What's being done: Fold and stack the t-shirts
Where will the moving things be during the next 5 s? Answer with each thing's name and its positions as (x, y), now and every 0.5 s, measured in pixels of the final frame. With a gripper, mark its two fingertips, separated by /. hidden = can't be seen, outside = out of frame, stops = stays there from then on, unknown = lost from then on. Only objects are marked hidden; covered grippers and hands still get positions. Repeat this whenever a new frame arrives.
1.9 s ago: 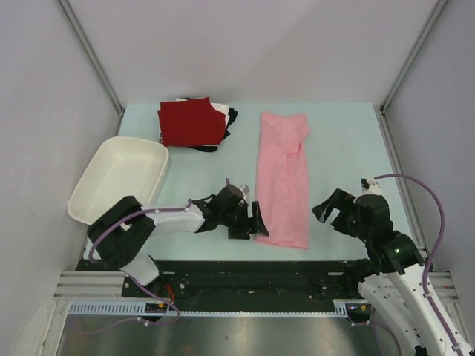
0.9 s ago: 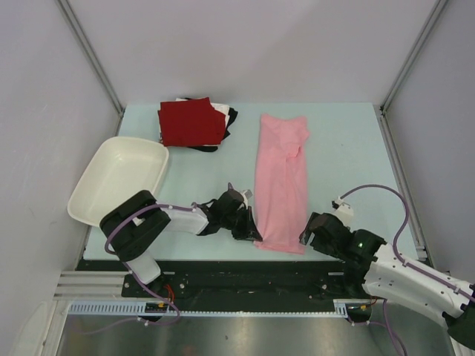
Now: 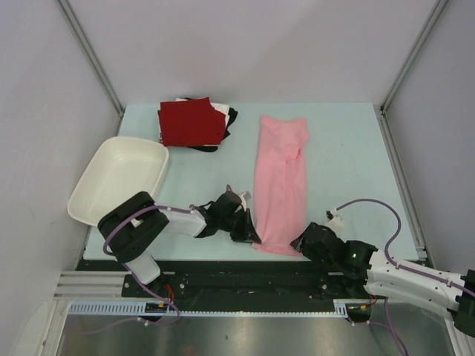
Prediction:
pink t-shirt: (281, 185) (279, 188) (278, 183) (279, 172) (279, 164) (279, 162) (279, 162) (280, 162) (280, 162) (280, 162) (276, 167)
robot's left gripper: (260, 241)/(260, 241) (257, 244)/(257, 244) (254, 234)/(254, 234) (261, 202)/(261, 202) (263, 178)/(263, 178) (255, 157)/(270, 149) (238, 170)/(255, 162) (235, 207)/(253, 200) (244, 195)/(259, 188) (255, 195)/(256, 195) (253, 202)/(253, 202)
robot's right gripper: (292, 244)/(301, 249) (295, 248)/(295, 248) (297, 237)/(297, 237) (304, 206)/(304, 206) (297, 177)/(297, 177) (291, 148)/(307, 162) (293, 146)/(313, 158) (298, 200)/(319, 210) (294, 199)/(314, 210) (290, 193)/(308, 203) (296, 203)/(296, 203)

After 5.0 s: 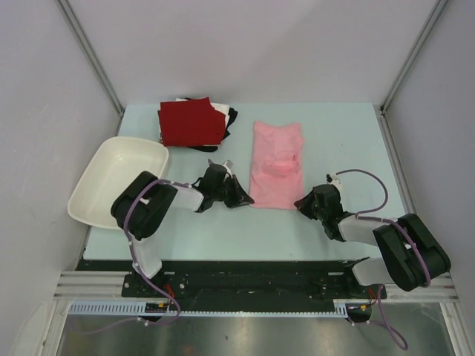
pink t-shirt: (277, 166) (267, 188) (261, 195) (259, 189) (259, 184) (259, 182) stops
robot's left gripper: (253, 201)/(253, 201) (258, 229)/(258, 229) (247, 225)/(247, 225) (247, 213)/(247, 213) (238, 188)/(238, 188) (240, 170)/(240, 170) (227, 164)/(241, 151) (242, 173)/(258, 167) (255, 180)/(270, 176) (259, 188)/(271, 184) (259, 168)/(271, 166)
robot's right gripper: (296, 203)/(296, 203) (294, 214)/(294, 214) (294, 220)/(294, 220) (289, 200)/(289, 200) (280, 173)/(280, 173) (275, 158)/(275, 158) (270, 142)/(286, 151) (263, 121)/(280, 129) (249, 144)/(257, 155) (250, 153)/(256, 163) (260, 126)/(268, 134)

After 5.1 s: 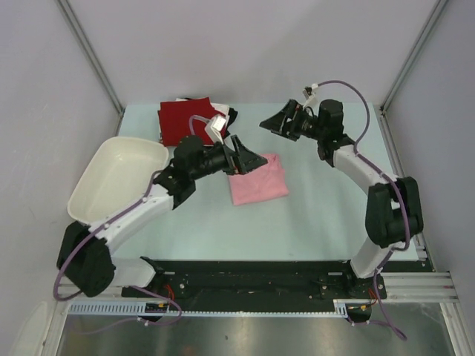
pink t-shirt: (258, 179) (257, 179) (257, 179) (257, 178) (257, 176) (256, 175) (252, 178) (252, 180) (252, 183) (255, 188) (255, 181)
robot's left gripper: (252, 160)/(266, 159) (204, 189)/(224, 182) (195, 200)/(214, 189) (192, 198)/(210, 186) (194, 201)/(212, 189) (199, 198)/(215, 185) (220, 209)/(232, 195) (230, 211)/(237, 194) (239, 203)/(240, 184) (244, 195)/(244, 178) (247, 189)/(247, 189)
robot's right gripper: (261, 124)/(272, 130) (267, 187)/(290, 171) (265, 216)/(272, 196) (266, 207)/(271, 191) (265, 194)/(268, 186) (265, 189)/(265, 189) (259, 184)/(259, 184) (259, 185)/(260, 185) (258, 187)/(258, 187) (261, 191)/(261, 190) (261, 204)/(262, 203)

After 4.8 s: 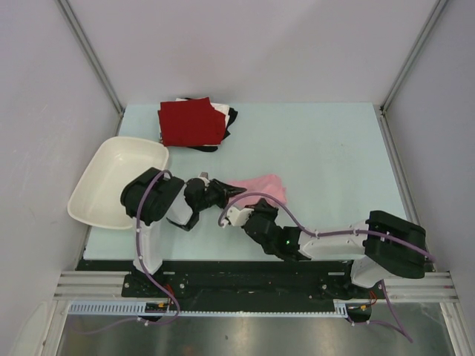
pink t-shirt: (257, 192) (250, 155) (235, 135) (214, 126) (202, 116) (196, 109) (191, 111) (188, 115) stops
robot's left gripper: (246, 191)/(246, 188) (252, 159)/(252, 159) (244, 110)/(245, 110) (213, 112)/(213, 112) (199, 102)/(199, 102) (190, 95)/(190, 95) (179, 100)/(180, 98) (163, 108)/(170, 92) (144, 149)/(152, 128) (139, 173)/(148, 152) (153, 183)/(170, 171)
robot's right gripper: (262, 199)/(262, 199) (270, 206)/(292, 191) (272, 201)/(299, 192) (267, 213)/(292, 202) (263, 217)/(288, 206) (262, 219)/(286, 208) (262, 221)/(286, 209) (262, 222)/(285, 210) (260, 215)/(286, 206) (262, 199)/(288, 195) (267, 179)/(295, 178)

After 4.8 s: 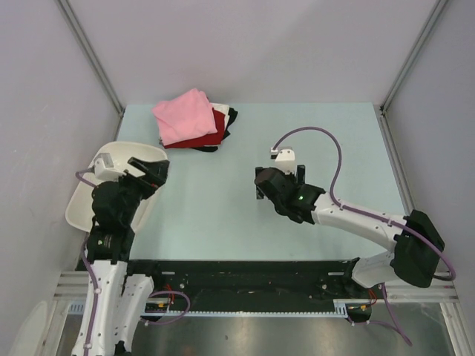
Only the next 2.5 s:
robot's left gripper: (150, 174)/(166, 161) (170, 193)/(187, 189) (199, 174)/(216, 170) (229, 177)/(250, 177) (215, 169)/(239, 168) (213, 167)/(237, 167)
robot's right gripper: (264, 184)/(292, 183) (282, 166)/(312, 167) (289, 144)/(319, 147) (291, 159)/(317, 162) (293, 158)/(319, 162) (298, 151)/(324, 155)

